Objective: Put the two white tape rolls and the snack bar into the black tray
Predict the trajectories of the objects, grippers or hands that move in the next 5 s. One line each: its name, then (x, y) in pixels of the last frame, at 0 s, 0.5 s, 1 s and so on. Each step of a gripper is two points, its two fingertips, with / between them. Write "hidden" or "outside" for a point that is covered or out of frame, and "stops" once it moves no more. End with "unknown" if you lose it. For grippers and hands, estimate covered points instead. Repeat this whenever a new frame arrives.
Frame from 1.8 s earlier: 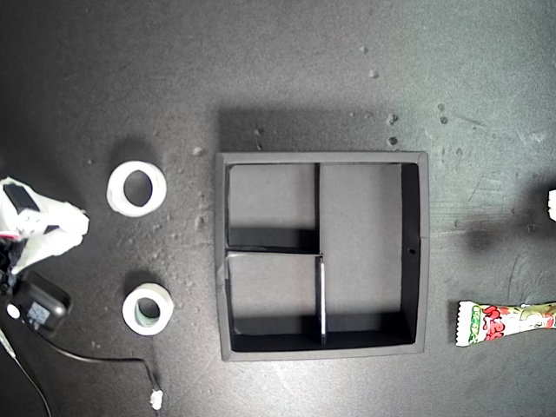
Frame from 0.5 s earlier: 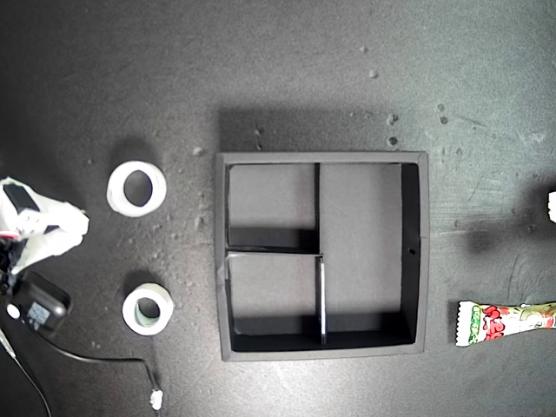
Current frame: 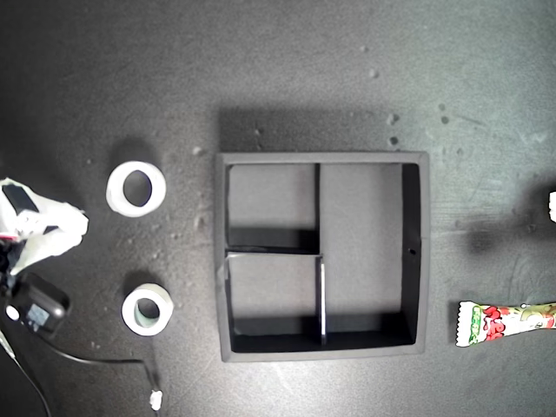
thin white tape roll: (136, 189) (136, 189) (136, 189) (136, 189) (136, 189) (136, 189) (128, 186) (211, 244) (263, 230) (275, 207) (277, 199)
left gripper: (87, 218)/(84, 231) (85, 214)/(83, 228) (108, 203)/(93, 228) (131, 193)/(103, 228) (145, 187)/(112, 227) (146, 189)/(117, 222) (133, 188)/(120, 210) (216, 245)/(201, 266) (268, 232)/(254, 249) (279, 209)/(261, 233) (234, 209)/(203, 252)
right gripper: (550, 199)/(550, 212) (550, 195)/(550, 208) (541, 185)/(539, 198) (531, 175)/(527, 189) (525, 171)/(520, 185) (524, 174)/(520, 189) (527, 162)/(522, 175) outside (533, 306)/(535, 320) (523, 297)/(537, 344) (520, 295)/(536, 343)

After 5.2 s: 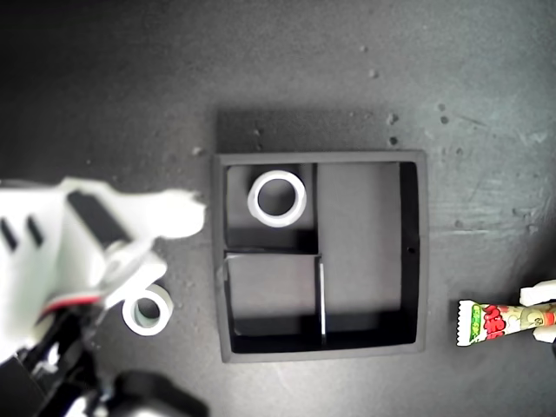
thick white tape roll: (148, 309) (148, 309) (148, 309) (148, 309) (148, 314) (150, 313) (152, 312) (163, 305) (189, 289) (215, 273) (243, 312)
green wrapped snack bar: (540, 317) (546, 312) (549, 256) (540, 263) (539, 255) (512, 248) (486, 241) (466, 241) (457, 253) (448, 265) (459, 250)
left gripper: (203, 214)/(164, 268) (161, 313)/(137, 351) (155, 313)/(143, 349) (148, 304)/(143, 328) (147, 308)/(143, 329) (149, 307)/(145, 328) (151, 306)/(147, 327) (163, 300)/(158, 320) (191, 285)/(180, 304) (219, 271)/(202, 287) (244, 307)/(228, 325)
right gripper: (521, 296)/(534, 334) (530, 299)/(531, 321) (536, 241)/(531, 266) (538, 268)/(550, 286) (530, 260)/(540, 278) (499, 249)/(511, 268) (468, 238)/(481, 258) (448, 235)/(460, 255) (444, 243)/(454, 263) (440, 251)/(447, 271) (438, 247)/(452, 264)

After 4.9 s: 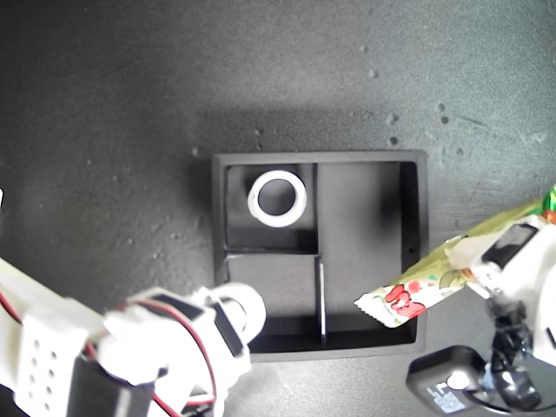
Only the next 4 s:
thick white tape roll: (235, 313) (272, 311) (276, 307) (278, 299) (281, 297) (286, 303) stops
green wrapped snack bar: (466, 258) (431, 217) (420, 217) (390, 222) (349, 233) (342, 236) stops
left gripper: (236, 307)/(221, 326) (275, 307)/(259, 322) (283, 301)/(261, 321) (265, 292)/(251, 319) (233, 254)/(217, 290) (99, 203)/(93, 224) (94, 198)/(89, 214) (93, 196)/(89, 213) (88, 201)/(84, 216)
right gripper: (447, 253)/(460, 270) (406, 223)/(420, 239) (394, 224)/(409, 240) (374, 224)/(397, 240) (388, 227)/(411, 245) (479, 262)/(485, 282) outside (544, 187)/(543, 202) (550, 175)/(550, 189)

